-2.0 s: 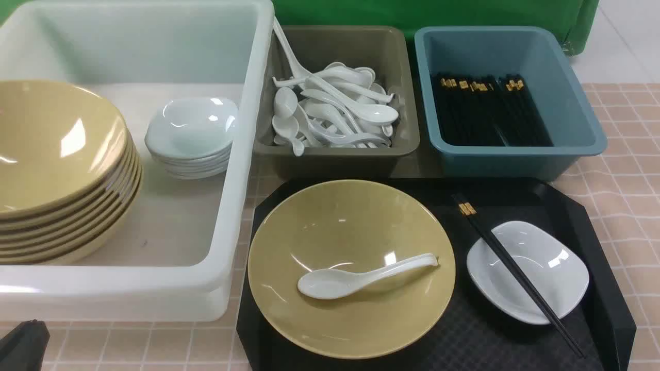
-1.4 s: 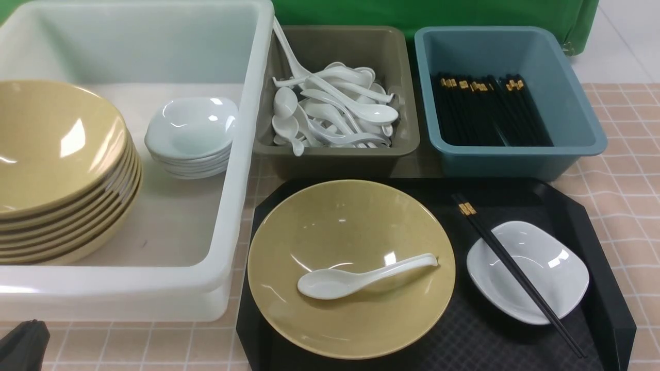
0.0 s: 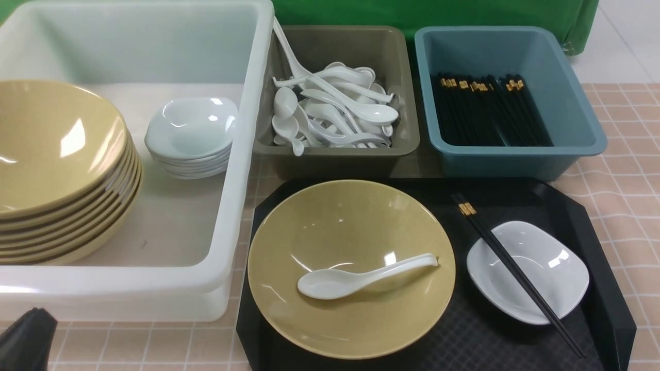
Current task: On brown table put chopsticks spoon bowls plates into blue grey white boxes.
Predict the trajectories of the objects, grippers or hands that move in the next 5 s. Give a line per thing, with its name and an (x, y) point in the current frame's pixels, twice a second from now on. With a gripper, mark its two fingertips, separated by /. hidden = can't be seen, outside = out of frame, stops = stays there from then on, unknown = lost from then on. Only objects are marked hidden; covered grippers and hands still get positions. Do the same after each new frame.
black chopsticks: (520, 275) (520, 275) (520, 275) (520, 275) (520, 275) (520, 275) (515, 211) (507, 125) (494, 119) (489, 116) hidden
robot's left gripper: (42, 321)/(43, 321) (59, 300)/(59, 300) (59, 224)/(59, 224) (155, 171)/(155, 171) (301, 190)/(301, 190) (305, 202)/(305, 202) (306, 203)/(306, 204) (357, 91)/(357, 91) (359, 2)/(359, 2) (241, 74)/(241, 74) (197, 215)/(197, 215)
robot's right gripper: outside outside outside (618, 224)/(621, 222) (518, 247)/(530, 238) (488, 270)/(516, 250) (499, 269)/(509, 263) (479, 64)/(491, 59) (494, 41)/(508, 40) (478, 90)/(508, 72) (405, 260)/(402, 219)

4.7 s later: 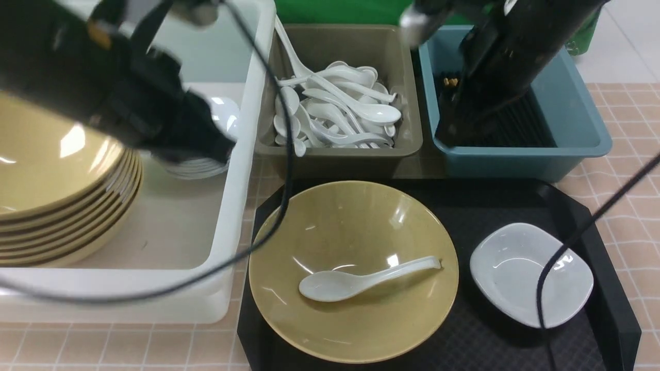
white soup spoon: (363, 278) (363, 278) (363, 278) (352, 108) (355, 70) (360, 105) (364, 108) (364, 108) (364, 108) (364, 108) hidden
large tan bowl: (352, 270) (352, 270) (352, 270) (352, 270) (352, 270) (349, 265) (345, 256) (345, 256) (371, 263) (360, 226) (215, 120)
robot's left gripper: (221, 138)/(221, 138) (197, 219)/(197, 219) (199, 208)/(199, 208) (141, 111)/(141, 111) (204, 94)/(206, 94) (315, 156)/(343, 176) (311, 176)/(336, 206) (302, 167)/(329, 194) (309, 204)/(332, 223) (335, 203)/(336, 203) (86, 74)/(87, 74)
robot's right gripper: (446, 136)/(469, 111) (388, 282)/(381, 243) (387, 298)/(383, 278) (350, 107)/(356, 96) (333, 53)/(363, 31) (417, 58)/(450, 28) (501, 82)/(525, 58) (495, 101)/(516, 79) (494, 102)/(514, 80) (497, 100)/(511, 82) (378, 104)/(380, 100)

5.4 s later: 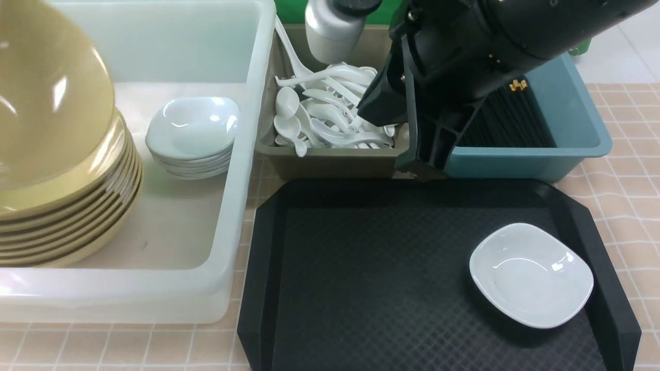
large tan bowl: (26, 91) (33, 140) stops
small white dish: (529, 273) (529, 273) (529, 273) (529, 273) (529, 273) (529, 273) (456, 178) (252, 55) (161, 45) (177, 90) (191, 126)
robot's left gripper: outside outside outside (303, 155)/(347, 170) (459, 251)/(495, 275) (485, 266)/(514, 282) (452, 205)/(453, 205) outside (138, 45)/(139, 45) (161, 79)/(172, 80) (97, 10)/(138, 14)
robot's right gripper: (370, 115)/(371, 111) (376, 123)/(377, 119) (378, 112)/(380, 107) (559, 78)/(563, 74) (611, 87)/(616, 84) (604, 95)/(608, 92) (594, 79)/(598, 76) (369, 52)/(372, 47) (333, 85)/(336, 80) (339, 83)/(342, 77) (365, 66)/(368, 58)

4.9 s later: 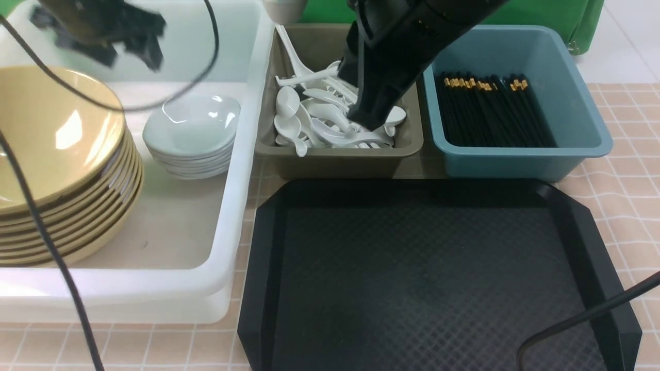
robot's left gripper: (122, 58)/(159, 62) outside outside outside outside outside outside outside outside outside (15, 299)/(16, 299)
robot's right gripper: (348, 80)/(351, 72) (465, 25)/(472, 15) (558, 93)/(567, 82) (573, 154)/(582, 142) (570, 160)/(579, 148) outside outside outside stops

